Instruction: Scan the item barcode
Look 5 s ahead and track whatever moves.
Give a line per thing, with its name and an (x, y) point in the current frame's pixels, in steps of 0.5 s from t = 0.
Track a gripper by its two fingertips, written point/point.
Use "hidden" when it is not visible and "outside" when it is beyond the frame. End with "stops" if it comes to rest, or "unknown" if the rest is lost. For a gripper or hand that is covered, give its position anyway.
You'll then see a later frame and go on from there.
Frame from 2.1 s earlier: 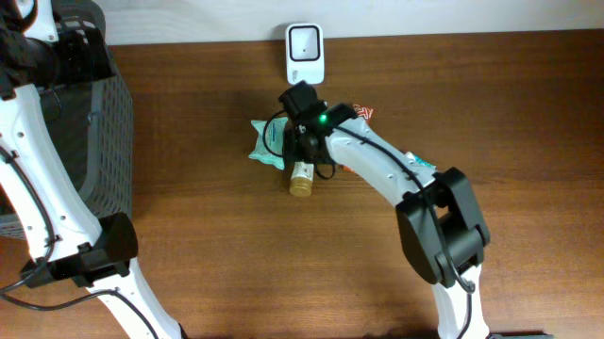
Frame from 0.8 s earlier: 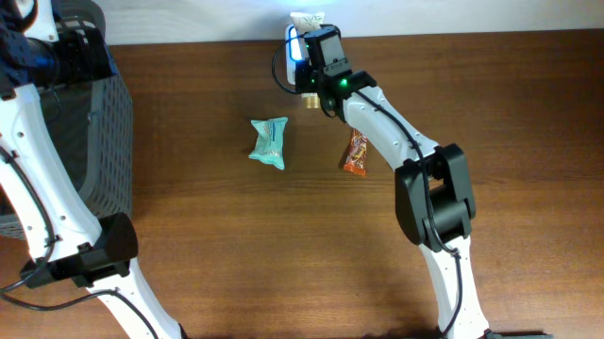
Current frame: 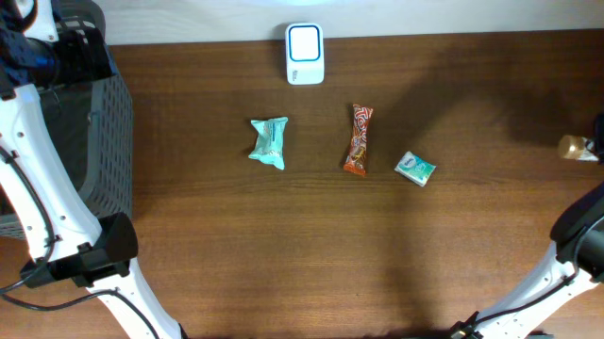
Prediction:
white tube with gold cap: (598, 151) (591, 163) stops
small green tissue pack: (415, 169) (415, 169) (415, 169) (416, 170) (416, 171) (417, 170) (418, 163) (419, 157) (419, 157) (411, 161) (402, 165)
red candy bar: (359, 140) (359, 140) (359, 140) (359, 140) (359, 140) (359, 140) (359, 140) (359, 140) (359, 140) (353, 140) (345, 139)
robot's right gripper: outside (578, 132)/(598, 161) (421, 124)/(455, 131) (399, 154)/(443, 138) (396, 184)/(423, 171) (384, 152)/(385, 152) (432, 158)/(440, 163) (419, 141)/(436, 143) (416, 162)/(418, 162) (344, 156)/(344, 156) (399, 166)/(407, 171)

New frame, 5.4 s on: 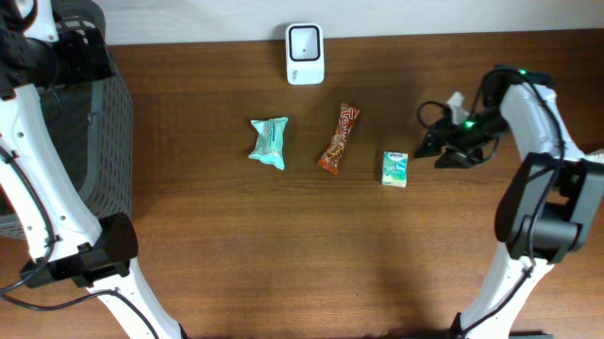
small green tissue pack: (394, 169) (377, 161) hidden hidden hidden hidden (548, 137) (556, 140) (562, 142) stops
red candy bar: (339, 138) (339, 138) (339, 138) (339, 138) (339, 138) (339, 138) (339, 138) (339, 138) (339, 138) (334, 120) (326, 89)
robot's right gripper: (414, 158)/(432, 166) (378, 162)/(378, 163) (346, 49)/(347, 49) (319, 39)/(320, 38) (316, 31)/(316, 31) (323, 37)/(324, 36) (536, 113)/(536, 113) (503, 100)/(540, 124) (327, 123)/(359, 127) (335, 136)/(347, 138) (321, 46)/(321, 46)

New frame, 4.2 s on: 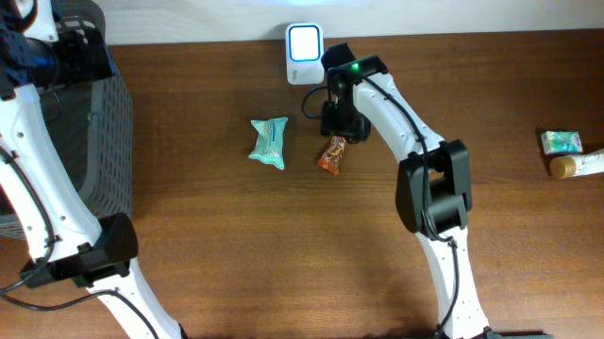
red candy bar: (339, 138) (331, 108) (320, 73) (355, 57) (475, 100) (547, 126) stops
teal pouch: (269, 142) (269, 142) (269, 142) (269, 142) (269, 142) (269, 142) (268, 143) (280, 115) (313, 45) (331, 45) (542, 109)
robot's right gripper: (332, 137)/(350, 139) (341, 140)/(341, 140) (312, 25)/(312, 25) (376, 48)/(377, 48) (525, 108)/(559, 129) (322, 104)/(352, 106) (259, 138)/(281, 136) (269, 147)/(287, 145) (322, 47)/(322, 47) (340, 48)/(340, 48) (557, 109)/(572, 117)

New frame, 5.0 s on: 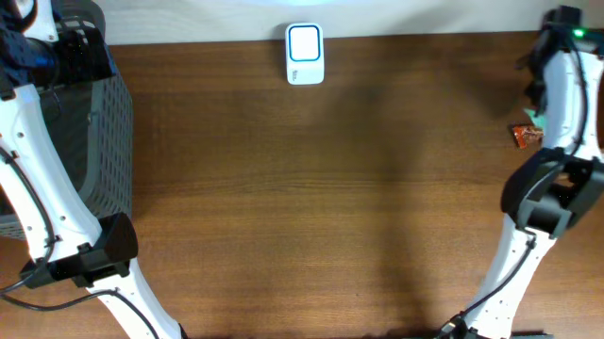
teal pouch: (542, 109) (534, 146) (530, 161) stops
robot's right gripper: (557, 109)/(572, 117) (582, 98)/outside (504, 164)/(573, 188) (474, 235)/(535, 254) (478, 250)/(540, 268) (491, 280)/(554, 293) (428, 212)/(481, 204) (412, 207)/(461, 194) (406, 213)/(453, 200) stops

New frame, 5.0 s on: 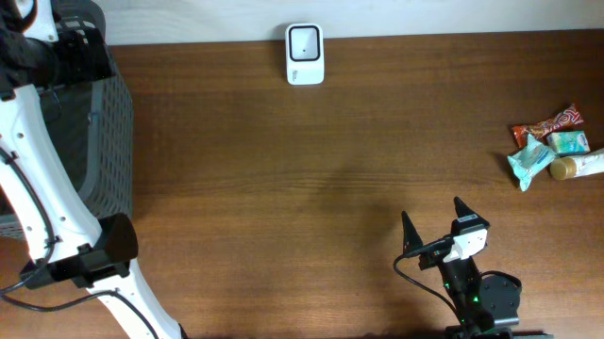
robot's left gripper: (55, 74)/(112, 58) (156, 65)/(224, 85) (158, 133)/(222, 151) (149, 139)/(216, 159) (133, 181)/(203, 205) (183, 212)/(235, 231) (175, 191)/(228, 205) (143, 209)/(194, 205) (147, 218)/(196, 212) (150, 215)/(202, 214) (151, 216)/(201, 213)

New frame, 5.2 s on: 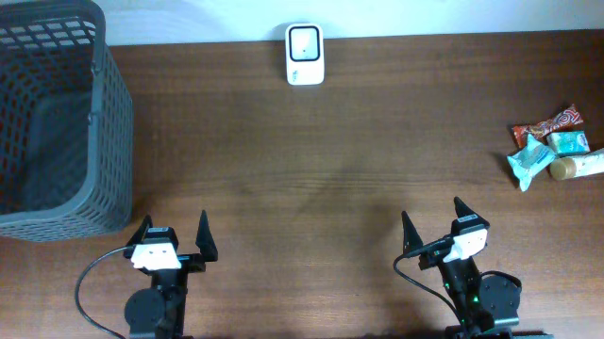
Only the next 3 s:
robot's right gripper: (406, 213)/(454, 200) (406, 213)/(453, 200) (409, 212)/(457, 200) (426, 206)/(476, 201) stops

